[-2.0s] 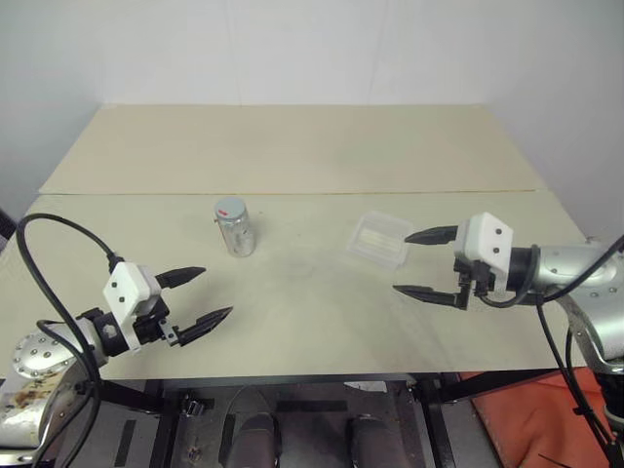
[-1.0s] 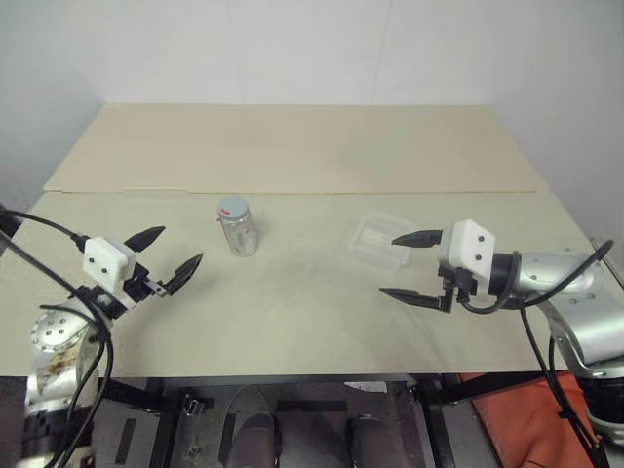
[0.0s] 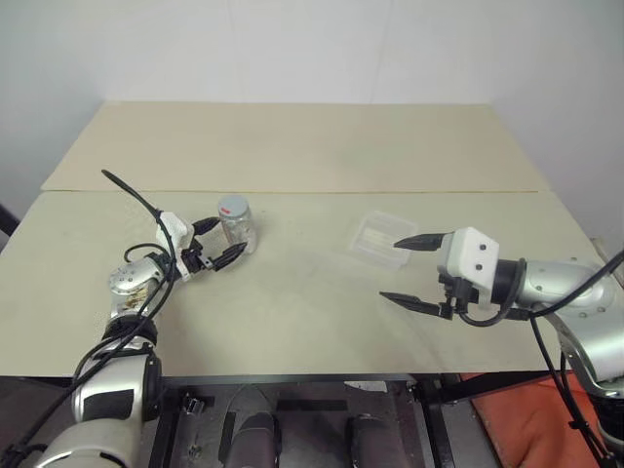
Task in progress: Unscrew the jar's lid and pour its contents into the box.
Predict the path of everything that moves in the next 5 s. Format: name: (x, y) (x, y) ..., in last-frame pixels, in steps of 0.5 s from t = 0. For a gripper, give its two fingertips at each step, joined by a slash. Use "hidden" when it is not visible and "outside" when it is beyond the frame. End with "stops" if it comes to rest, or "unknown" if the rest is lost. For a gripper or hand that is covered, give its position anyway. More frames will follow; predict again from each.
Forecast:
clear jar with silver lining: (238, 228) (240, 227) (244, 229) (249, 232) (293, 241) (300, 242) stops
grey lid with red mark: (233, 207) (234, 206) (239, 207) (245, 210) (290, 220) (298, 223) (295, 222) (295, 224) stops
left gripper: (220, 219)/(247, 243) (232, 218)/(257, 242) (240, 221)/(260, 241) (250, 226)/(263, 242) (292, 234)/(307, 254) (297, 235)/(312, 257) stops
right gripper: (393, 245)/(379, 292) (395, 244)/(378, 291) (388, 236)/(369, 282) (380, 225)/(359, 271) (332, 189)/(298, 224) (318, 199)/(285, 237) (308, 202)/(275, 236) (301, 205)/(276, 233) (293, 211)/(277, 229) (299, 208)/(275, 236) (303, 207)/(272, 242)

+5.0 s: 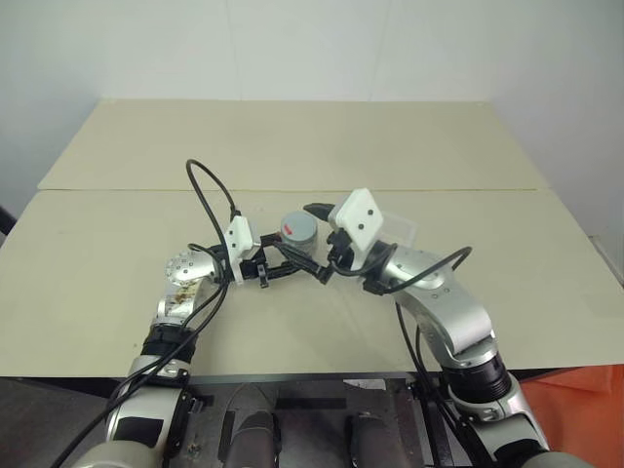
clear jar with silver lining: (299, 246) (302, 247) (303, 248) (299, 258) (313, 270) (325, 278) (329, 278) (323, 253) (323, 243) stops
grey lid with red mark: (298, 227) (301, 228) (302, 230) (298, 241) (316, 253) (329, 261) (333, 261) (326, 235) (326, 225) stops
left gripper: (295, 237)/(311, 260) (298, 239)/(314, 262) (299, 241)/(315, 264) (296, 253)/(312, 277) (310, 261)/(320, 289) (320, 266)/(327, 298) (327, 269)/(335, 299) (320, 245)/(333, 269) (314, 237)/(330, 261) stops
right gripper: (303, 207)/(272, 242) (301, 207)/(271, 242) (299, 210)/(278, 236) (293, 221)/(276, 252) (300, 236)/(303, 272) (305, 247)/(323, 287) (307, 222)/(320, 284) (334, 189)/(304, 238) (330, 189)/(290, 225) (329, 194)/(290, 226) (331, 198)/(291, 225)

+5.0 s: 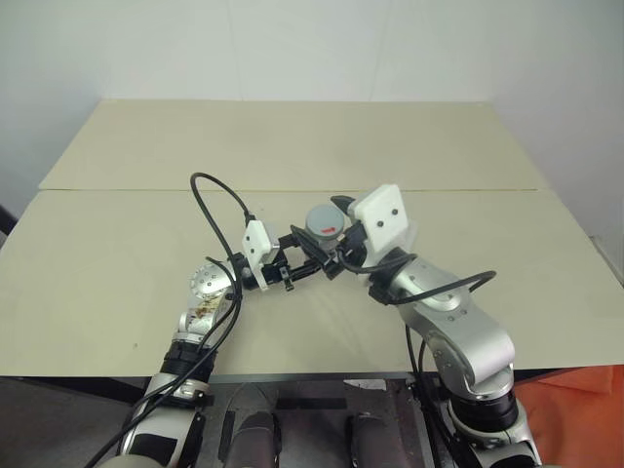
clear jar with silver lining: (323, 241) (324, 242) (319, 252) (326, 271) (332, 276) (330, 270) (333, 268) (340, 269) (339, 264) (337, 258) (332, 256)
grey lid with red mark: (325, 222) (326, 223) (320, 234) (329, 255) (336, 259) (331, 253) (334, 249) (341, 253) (341, 247) (341, 241) (337, 239)
left gripper: (314, 236)/(329, 260) (316, 235)/(331, 259) (313, 246)/(330, 271) (322, 262)/(337, 291) (327, 266)/(341, 296) (325, 260)/(339, 290) (329, 260)/(346, 288) (335, 264)/(351, 290) (332, 258)/(348, 283) (329, 252)/(346, 276) (324, 251)/(341, 274)
right gripper: (331, 198)/(291, 225) (326, 200)/(296, 221) (314, 210)/(291, 239) (307, 236)/(308, 274) (309, 244)/(323, 284) (305, 236)/(315, 278) (317, 208)/(316, 263) (342, 190)/(317, 238) (338, 199)/(310, 241) (333, 208)/(304, 245) (342, 209)/(313, 245)

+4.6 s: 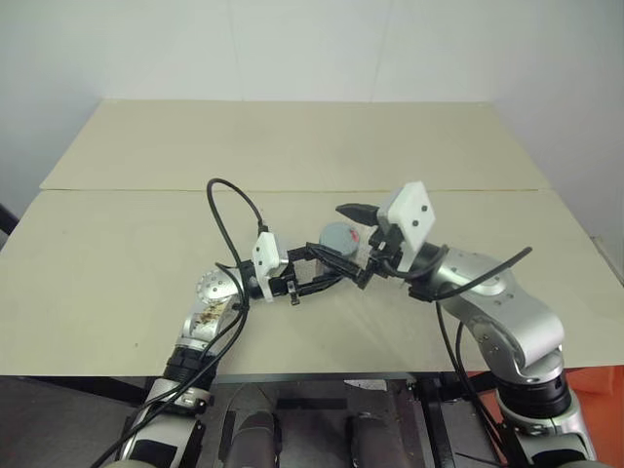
clear jar with silver lining: (335, 256) (332, 256) (327, 255) (323, 254) (325, 255) (322, 254) (319, 253) (315, 250) (308, 248) (317, 254) (318, 254)
grey lid with red mark: (339, 240) (337, 238) (333, 236) (328, 234) (329, 235) (328, 233) (327, 231) (321, 227) (302, 226) (315, 233) (317, 233)
left gripper: (327, 251)/(344, 276) (324, 251)/(340, 273) (321, 250)/(337, 271) (317, 249)/(334, 269) (319, 251)/(335, 271) (315, 249)/(331, 269) (312, 248)/(328, 267) (308, 245)/(325, 263) (301, 243)/(323, 261) (310, 250)/(330, 268) (312, 251)/(330, 270)
right gripper: (335, 209)/(306, 244) (344, 209)/(314, 245) (351, 210)/(321, 247) (345, 208)/(316, 248) (329, 197)/(295, 229) (341, 201)/(308, 233) (353, 205)/(321, 236) (377, 218)/(345, 249) (359, 218)/(326, 245) (372, 213)/(339, 241) (355, 207)/(323, 239)

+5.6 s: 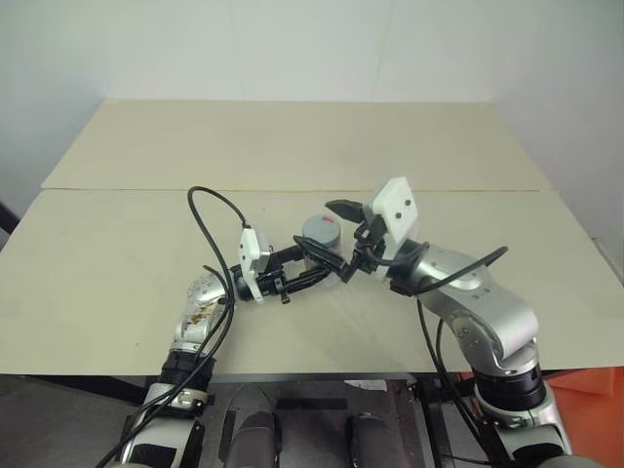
clear jar with silver lining: (322, 253) (320, 251) (317, 251) (314, 251) (315, 249) (319, 246) (320, 245) (321, 246) (322, 269) (326, 273) (330, 270)
grey lid with red mark: (321, 231) (321, 230) (321, 229) (318, 228) (318, 226) (322, 223) (323, 221) (324, 224) (328, 247) (332, 251) (337, 248)
left gripper: (315, 250)/(331, 269) (314, 248)/(330, 267) (311, 247)/(328, 264) (308, 246)/(324, 263) (308, 244)/(324, 262) (311, 242)/(327, 260) (312, 240)/(328, 258) (314, 242)/(330, 261) (314, 261)/(328, 285) (318, 263)/(331, 290) (323, 260)/(336, 287)
right gripper: (325, 204)/(293, 236) (336, 205)/(304, 236) (348, 208)/(315, 239) (365, 208)/(331, 238) (364, 206)/(331, 236) (334, 205)/(303, 237) (331, 204)/(297, 230) (327, 208)/(300, 231) (323, 229)/(309, 261) (326, 228)/(320, 269) (332, 221)/(331, 269)

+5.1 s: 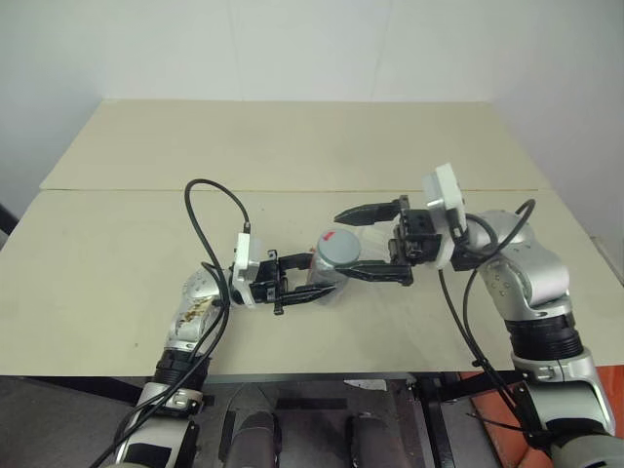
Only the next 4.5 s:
clear jar with silver lining: (331, 269) (328, 267) (326, 267) (328, 267) (330, 266) (331, 265) (331, 266) (331, 269) (331, 269) (326, 250)
grey lid with red mark: (338, 248) (333, 245) (332, 245) (334, 246) (336, 245) (336, 244) (337, 239) (341, 218) (368, 203) (448, 275)
left gripper: (324, 259)/(336, 287) (320, 259)/(333, 286) (318, 258)/(333, 286) (321, 258)/(335, 285) (323, 258)/(337, 284) (324, 258)/(337, 284) (324, 259)/(337, 284) (325, 261)/(338, 287) (325, 262)/(338, 288) (320, 243)/(334, 264)
right gripper: (333, 219)/(333, 269) (348, 215)/(345, 260) (364, 216)/(359, 260) (354, 215)/(345, 262) (336, 216)/(325, 264) (331, 219)/(320, 266) (330, 217)/(319, 260) (334, 198)/(323, 232) (364, 185)/(348, 209) (447, 263)/(423, 276)

